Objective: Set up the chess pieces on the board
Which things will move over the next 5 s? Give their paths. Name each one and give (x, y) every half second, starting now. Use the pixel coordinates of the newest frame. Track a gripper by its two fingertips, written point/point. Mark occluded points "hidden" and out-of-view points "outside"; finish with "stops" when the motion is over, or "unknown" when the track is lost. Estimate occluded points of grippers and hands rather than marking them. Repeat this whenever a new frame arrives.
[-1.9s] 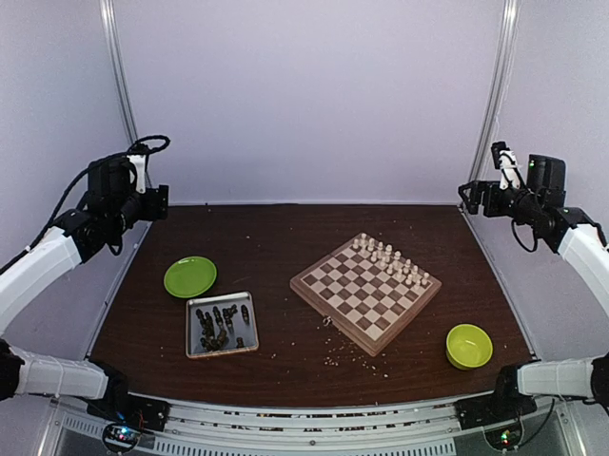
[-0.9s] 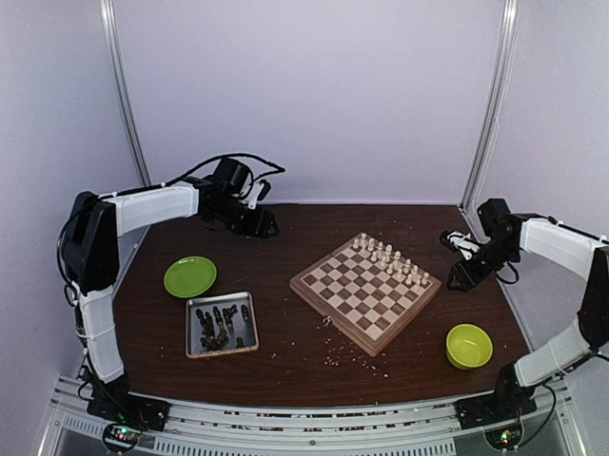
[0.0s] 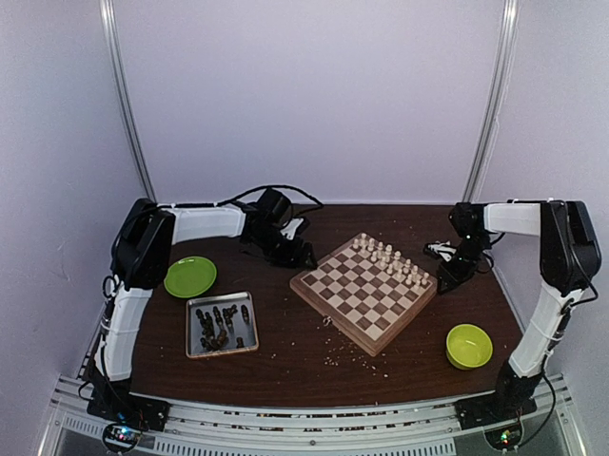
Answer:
wooden chessboard: (365, 291) (366, 291) (367, 294) (369, 296) (371, 298) (371, 299) (369, 299) (369, 299) (364, 301) (355, 305) (348, 308)
robot's left gripper: (298, 268)/(317, 268) (306, 278)/(324, 279) (302, 295)/(320, 296) (307, 311)/(326, 314) (301, 284)/(322, 287) (308, 286)/(328, 285) (307, 293)/(327, 292) (307, 302)/(327, 301) (304, 315)/(323, 315) (289, 332)/(309, 334) (285, 331)/(305, 336)
robot's right gripper: (440, 292)/(448, 287) (441, 293)/(447, 289) (437, 281)/(442, 278) (433, 275)/(438, 273) (437, 280)/(448, 281) (430, 302)/(441, 304) (421, 312)/(432, 310) (419, 310)/(435, 307) (412, 311)/(427, 303) (396, 310)/(410, 300) (390, 307)/(405, 296)

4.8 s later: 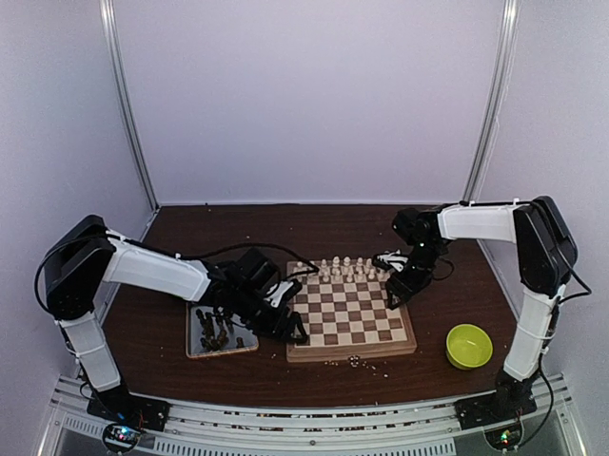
tall dark chess piece: (201, 317) (201, 317) (201, 317) (201, 317) (201, 317) (201, 317) (198, 317) (204, 309) (239, 287) (328, 324) (344, 331)
robot's left gripper: (286, 336)/(307, 340) (265, 310)/(288, 318) (220, 296)/(237, 304) (191, 297)/(206, 304) (191, 299)/(203, 304) (195, 310)/(203, 314) (197, 314)/(200, 316) (182, 303)/(185, 305) (240, 283)/(244, 285) (326, 320)/(329, 324) (336, 327)/(339, 330)
robot's right gripper: (390, 308)/(404, 297) (410, 276)/(426, 264) (433, 295)/(445, 278) (438, 283)/(451, 269) (434, 287)/(447, 274) stops

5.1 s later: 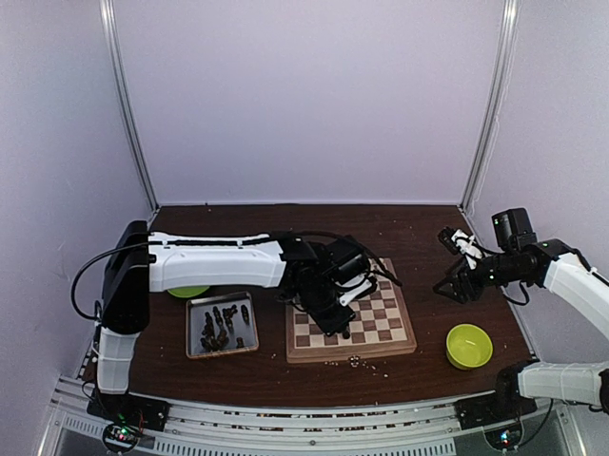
robot's left gripper: (338, 326)/(341, 329) (337, 329)/(340, 333) (337, 327)/(345, 337) (337, 326)/(346, 337) (343, 324)/(352, 335) (346, 329)/(350, 333) (345, 330)/(348, 334) (341, 328)/(350, 338) (284, 313)/(297, 328) (219, 293)/(230, 299) (224, 293)/(232, 297)
robot's right gripper: (434, 289)/(445, 274) (434, 290)/(445, 275) (434, 291)/(445, 276) (433, 292)/(445, 277) (433, 293)/(444, 277) (432, 294)/(443, 279) (431, 295)/(443, 279) (431, 295)/(442, 280) (430, 297)/(441, 282) stops

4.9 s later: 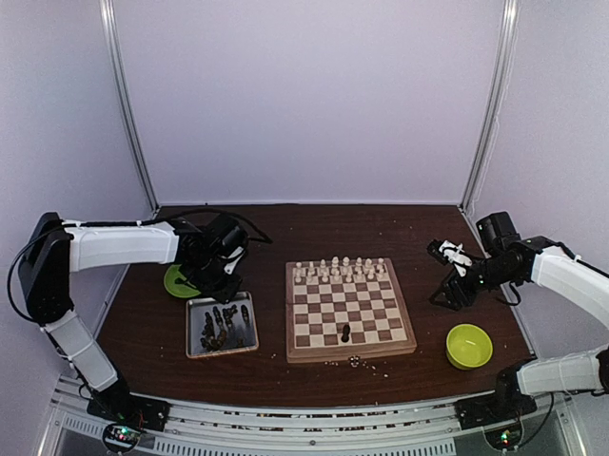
dark chess knight: (245, 313) (245, 313) (245, 313) (245, 313) (246, 312) (249, 308) (256, 316) (257, 315) (254, 311) (281, 307) (309, 316)
robot's left gripper: (222, 293)/(231, 297) (234, 294)/(246, 300) (239, 300)/(249, 306) (242, 306)/(249, 310) (244, 307)/(248, 310) (248, 304)/(252, 306) (254, 313)/(258, 315) (255, 312)/(258, 313) (251, 306)/(254, 307) (273, 299)/(276, 301) (308, 310)/(311, 314)

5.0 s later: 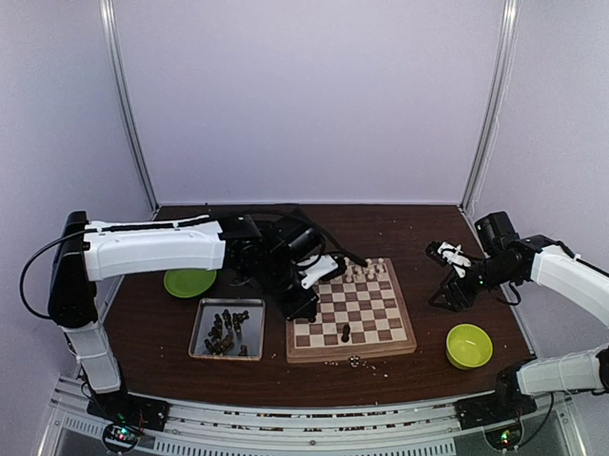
dark chess knight: (311, 316) (318, 330) (316, 334) stops
robot's left gripper: (310, 311)/(313, 315) (318, 325)/(320, 329) (317, 329)/(319, 333) (316, 331)/(318, 335) (315, 332)/(319, 340) (304, 312)/(313, 327) (210, 282)/(223, 291) (213, 317)/(222, 323) (229, 319)/(238, 325) (236, 315)/(245, 322) (234, 317)/(244, 324)

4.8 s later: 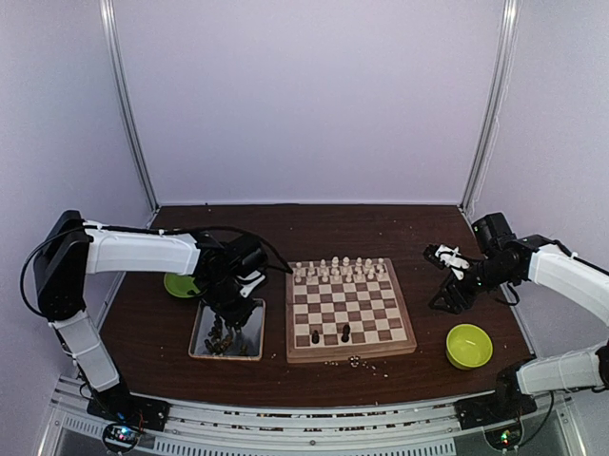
dark chess bishop: (238, 330) (238, 330) (245, 332) (254, 333) (285, 318) (322, 312) (332, 324) (332, 330) (330, 333) stops
robot's left gripper: (235, 317)/(244, 324) (236, 319)/(242, 324) (240, 324)/(243, 327) (256, 329)/(259, 331) (273, 315)/(276, 317) (324, 308)/(327, 311) (334, 319)/(336, 323) (332, 326)/(334, 329) (329, 334)/(331, 338) (330, 333)/(334, 339) (329, 323)/(336, 334)

